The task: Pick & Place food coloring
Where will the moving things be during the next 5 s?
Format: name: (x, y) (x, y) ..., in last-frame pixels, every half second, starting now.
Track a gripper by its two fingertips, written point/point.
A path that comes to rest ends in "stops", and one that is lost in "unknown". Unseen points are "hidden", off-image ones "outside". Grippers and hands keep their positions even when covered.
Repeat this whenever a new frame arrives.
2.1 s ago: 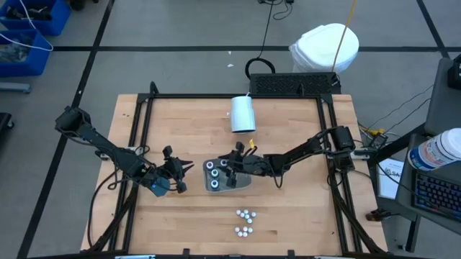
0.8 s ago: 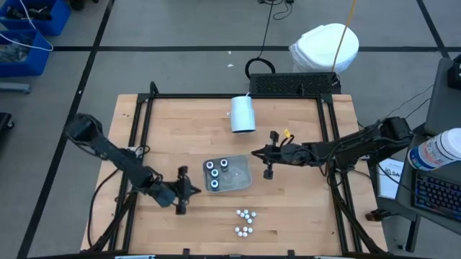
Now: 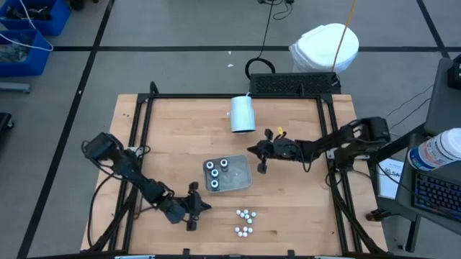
robot's left gripper: (212, 207)/(212, 208) (213, 198)/(213, 199) (211, 194)/(211, 194) (210, 199)/(210, 200) (207, 204)/(207, 212) (201, 211)/(200, 222) (198, 217)/(198, 217) (188, 186)/(188, 186) (190, 171)/(190, 171) (191, 167)/(191, 168) (192, 165)/(192, 166)
robot's right gripper: (246, 148)/(246, 148) (241, 156)/(241, 156) (240, 164)/(240, 164) (240, 164)/(240, 164) (240, 164)/(240, 164) (244, 167)/(244, 167) (260, 171)/(260, 171) (268, 175)/(268, 175) (269, 176)/(269, 176) (267, 184)/(267, 184) (267, 191)/(267, 191)

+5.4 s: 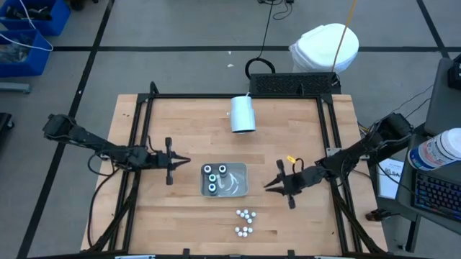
robot's right gripper: (264, 191)/(263, 189) (254, 196)/(254, 195) (261, 215)/(257, 205) (258, 219)/(253, 207) (256, 221)/(252, 210) (255, 220)/(251, 210) stops

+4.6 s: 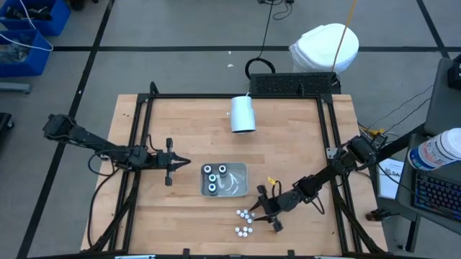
small white ball: (254, 214) (254, 214) (254, 214) (252, 214) (252, 208) (252, 201) (241, 193) (224, 186) stops
robot's right gripper: (252, 220)/(249, 212) (252, 219)/(249, 211) (252, 221)/(250, 212) (252, 217)/(250, 212) (252, 215)/(251, 213) (256, 200)/(255, 198) (236, 194)/(235, 191) (221, 187)/(222, 184) (221, 183)/(221, 181) stops

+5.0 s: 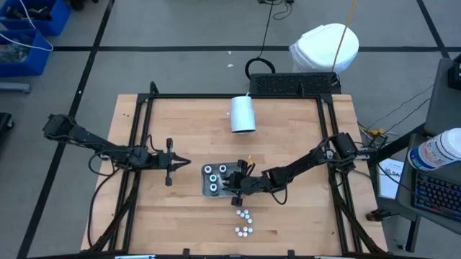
robot's left gripper: (192, 161)/(192, 163) (192, 161)/(192, 163) (192, 161)/(192, 163) (192, 161)/(192, 163) (197, 163)/(197, 164) (227, 185)/(226, 186) (238, 213)/(235, 220) (243, 209)/(238, 220) stops
robot's right gripper: (222, 182)/(223, 180) (222, 185)/(222, 181) (229, 190)/(229, 185) (251, 211)/(249, 206) (260, 181)/(259, 180) (272, 172)/(272, 172) (285, 183)/(285, 183) (283, 177)/(283, 177) stops

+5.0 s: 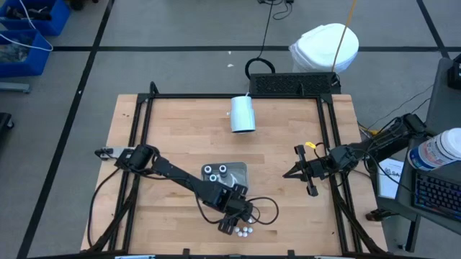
robot's left gripper: (243, 207)/(239, 218) (242, 210)/(238, 220) (243, 208)/(238, 218) (242, 207)/(237, 217) (241, 210)/(238, 215) (240, 214)/(239, 217) (243, 201)/(242, 204) (240, 180)/(239, 183) (236, 183)/(235, 186) (238, 185)/(237, 189) (232, 185)/(232, 188)

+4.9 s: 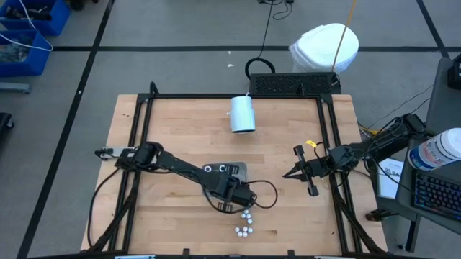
robot's left gripper: (232, 184)/(231, 187) (234, 188)/(233, 191) (234, 187)/(233, 193) (241, 179)/(240, 188) (210, 211)/(210, 212) (202, 183)/(202, 183) (200, 179)/(200, 180) (216, 205)/(216, 206) (236, 229)/(236, 231) (240, 229)/(237, 237) (240, 223)/(235, 236)
robot's right gripper: (283, 177)/(283, 177) (283, 177)/(283, 177) (283, 177)/(283, 177) (283, 177)/(283, 177) (283, 177)/(283, 177) (281, 179)/(281, 179) (275, 181)/(275, 181) stops

